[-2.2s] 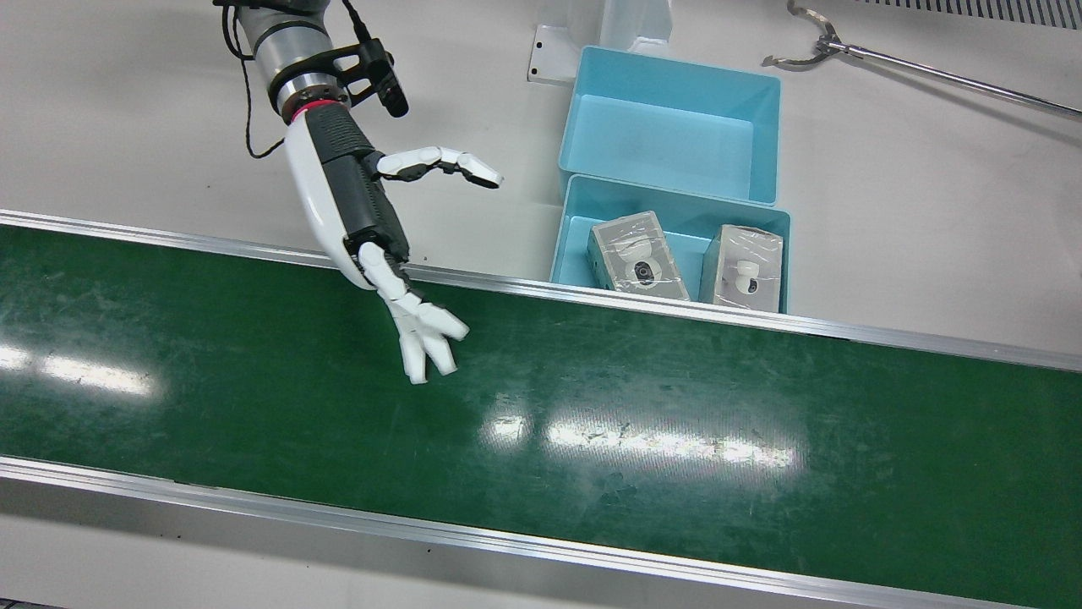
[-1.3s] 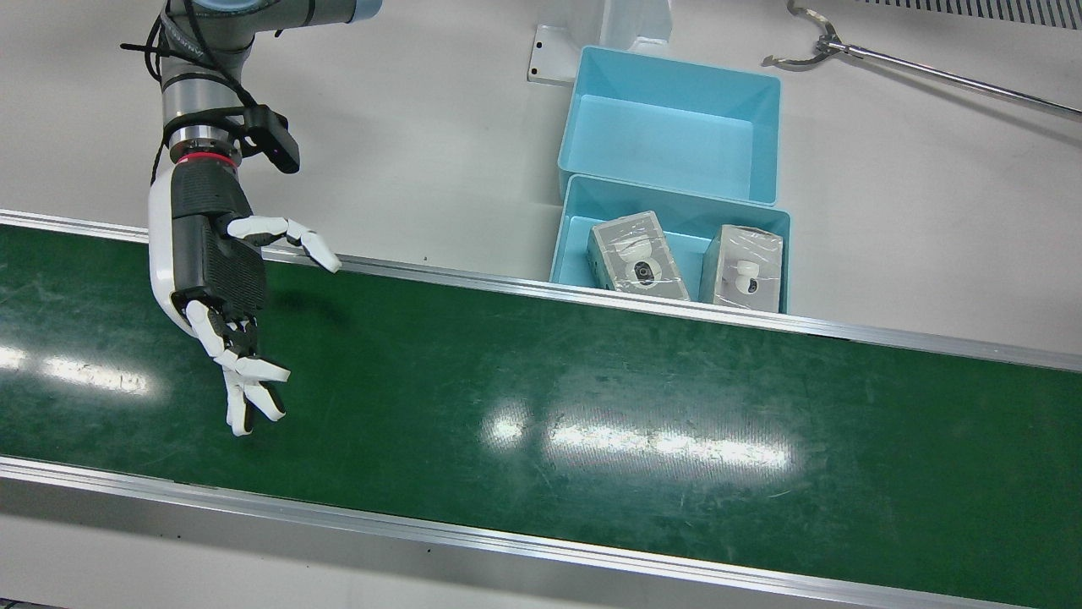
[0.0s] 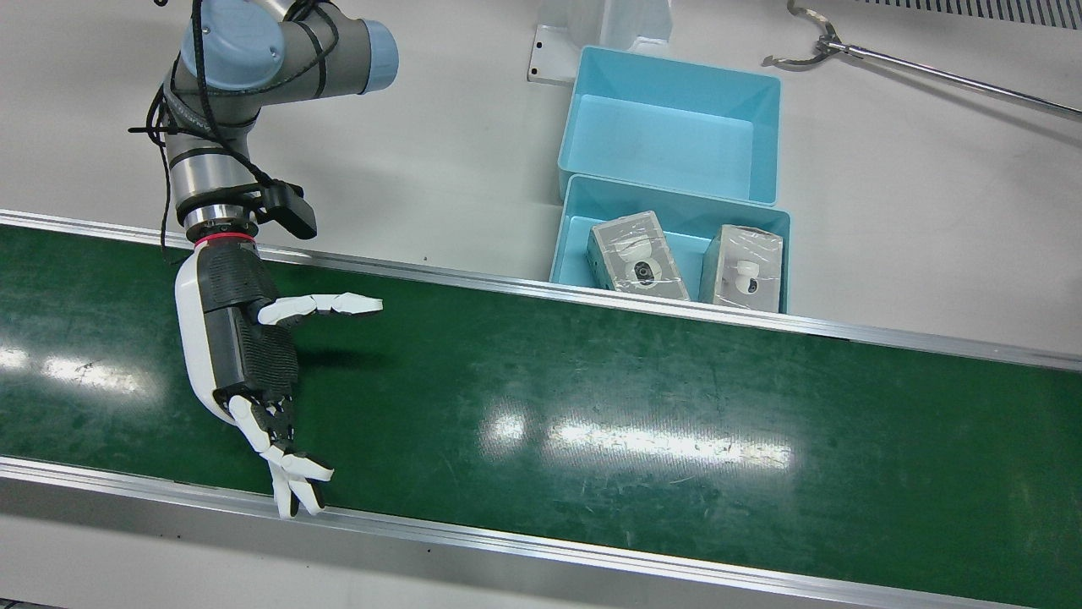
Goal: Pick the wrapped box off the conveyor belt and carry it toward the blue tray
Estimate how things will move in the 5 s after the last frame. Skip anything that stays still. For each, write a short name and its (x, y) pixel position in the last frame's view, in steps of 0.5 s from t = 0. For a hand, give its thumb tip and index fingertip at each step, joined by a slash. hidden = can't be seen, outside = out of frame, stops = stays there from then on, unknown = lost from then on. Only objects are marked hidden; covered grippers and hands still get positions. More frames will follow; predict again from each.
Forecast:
large plastic-wrapped white box: hidden hidden hidden (1080, 491) (1072, 487) (1055, 482) (1038, 477) (996, 470) (953, 463) (909, 456) (865, 450)
white five-fingered robot hand: (382, 304)/(331, 475) (372, 285)/(316, 473) (376, 275)/(322, 470) (384, 268)/(332, 468) (386, 264)/(335, 467) (385, 262)/(333, 467) (384, 260)/(331, 467) (382, 258)/(330, 464) (381, 255)/(328, 461) stops

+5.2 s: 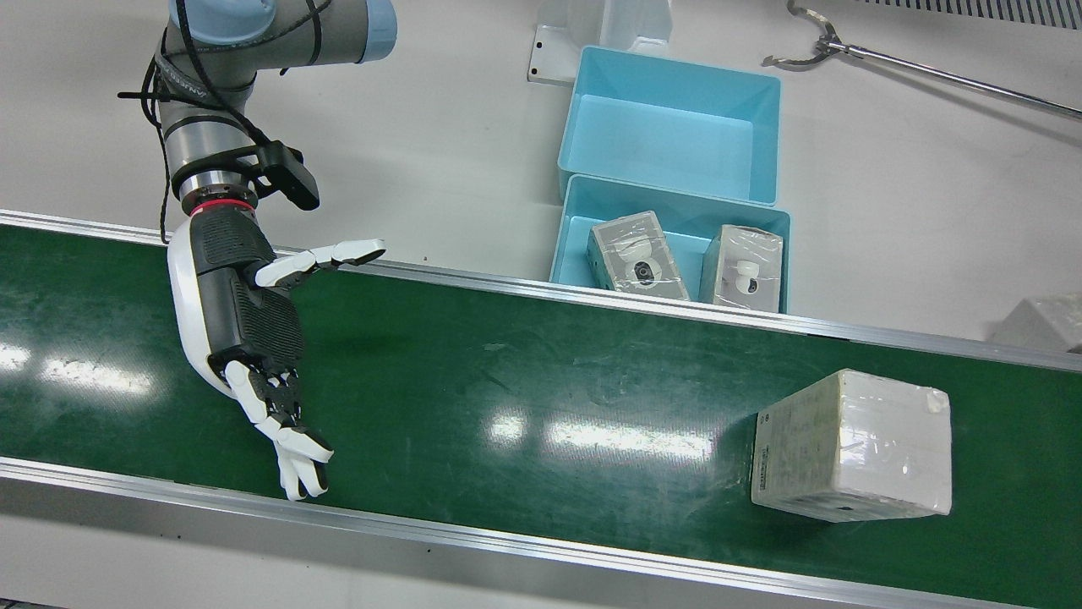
large plastic-wrapped white box: (850, 448) (807, 442) (764, 436) (722, 430) (680, 424) (637, 417) (591, 410) (544, 403) (498, 397) (453, 391) (409, 385)
wrapped white carton: (1052, 332) hidden hidden hidden (1077, 281) (1072, 282) (1067, 283) hidden hidden hidden hidden
white five-fingered robot hand: (384, 247)/(331, 455) (385, 246)/(333, 453) (385, 245)/(334, 450) (383, 249)/(333, 451) (380, 254)/(331, 451) (376, 264)/(323, 460) (374, 274)/(318, 466) (374, 278)/(319, 464) stops

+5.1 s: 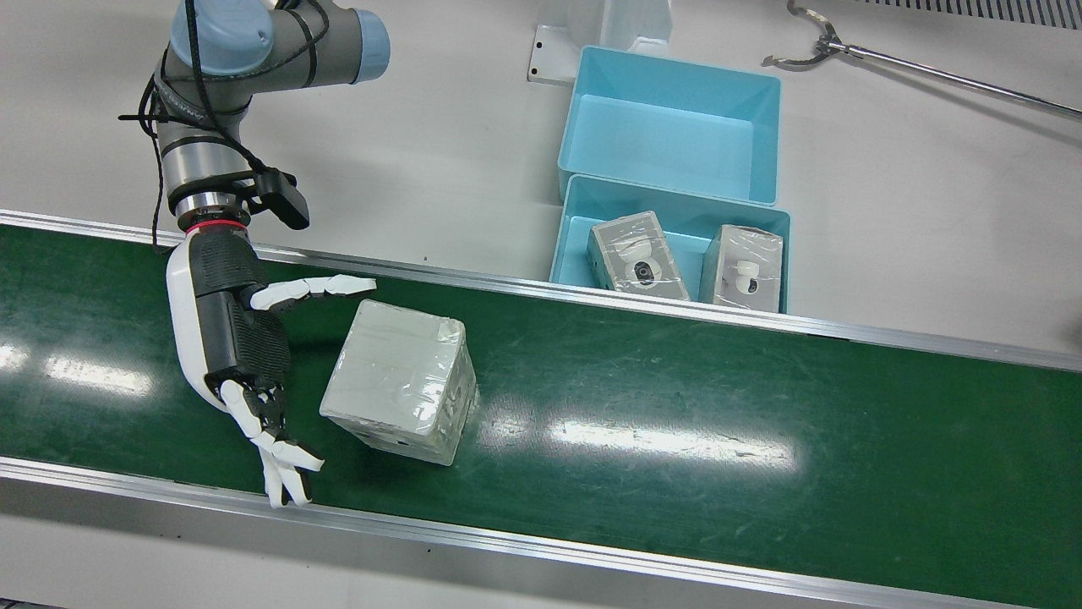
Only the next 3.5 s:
large plastic-wrapped white box: (402, 384) (362, 378) (329, 371) (330, 356) (466, 284) (603, 213) (692, 181) (720, 200)
wrapped white carton: hidden hidden hidden hidden hidden hidden (1075, 323) (1059, 303)
white five-fingered robot hand: (375, 284)/(321, 465) (373, 291)/(319, 468) (367, 296)/(319, 460) (345, 297)/(325, 410) (458, 234)/(461, 338) (572, 171)/(597, 266) (657, 117)/(704, 229) (705, 74)/(771, 239)

